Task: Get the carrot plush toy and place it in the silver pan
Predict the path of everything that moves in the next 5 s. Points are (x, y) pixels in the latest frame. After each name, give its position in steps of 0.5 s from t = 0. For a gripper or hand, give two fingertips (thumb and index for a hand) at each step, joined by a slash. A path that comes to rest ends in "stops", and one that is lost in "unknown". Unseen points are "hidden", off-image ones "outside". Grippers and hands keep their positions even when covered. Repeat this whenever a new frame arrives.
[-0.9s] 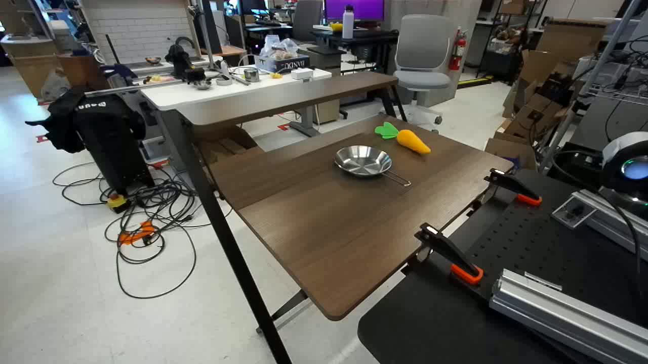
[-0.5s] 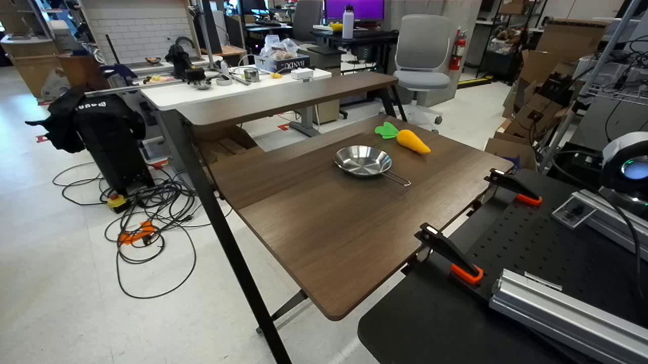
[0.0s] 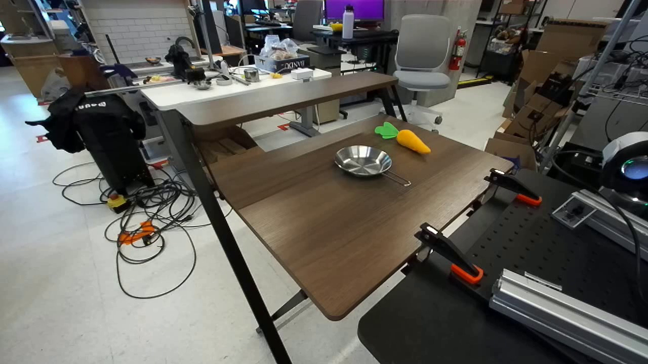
human hand: outside outside outside outside outside outside (605, 20)/(585, 34) (582, 29)/(561, 40) (570, 41)/(550, 41) (568, 51)/(546, 48) (572, 60)/(551, 55)
gripper: outside outside outside outside (541, 55)/(514, 62) (506, 95)/(479, 104) (474, 109)/(448, 118) (450, 110)/(425, 119) (433, 117)/(409, 127) (425, 130)/(402, 140) (427, 137)/(405, 148)

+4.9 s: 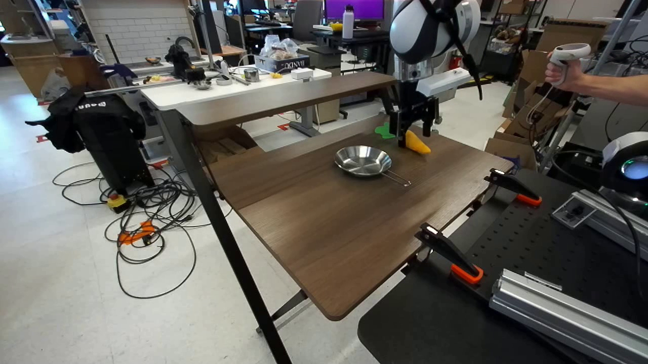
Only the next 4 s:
orange carrot plush toy: (405, 139) (404, 138) (395, 131) (385, 132) (375, 132) (366, 132) (364, 157) stops
human hand: (571, 60)/(550, 56) (580, 58)/(559, 51) (617, 17)/(596, 16) (616, 16)/(596, 15) (616, 14)/(595, 13) (616, 13)/(594, 12) (613, 16)/(589, 9) (629, 12)/(609, 13) outside
gripper: (426, 136)/(404, 147) (420, 143)/(410, 149) (405, 138)/(403, 139) (393, 123)/(391, 125) (382, 128)/(380, 130) (376, 141)/(373, 142) (385, 136)/(374, 142) (392, 127)/(370, 139) (397, 111)/(374, 123)

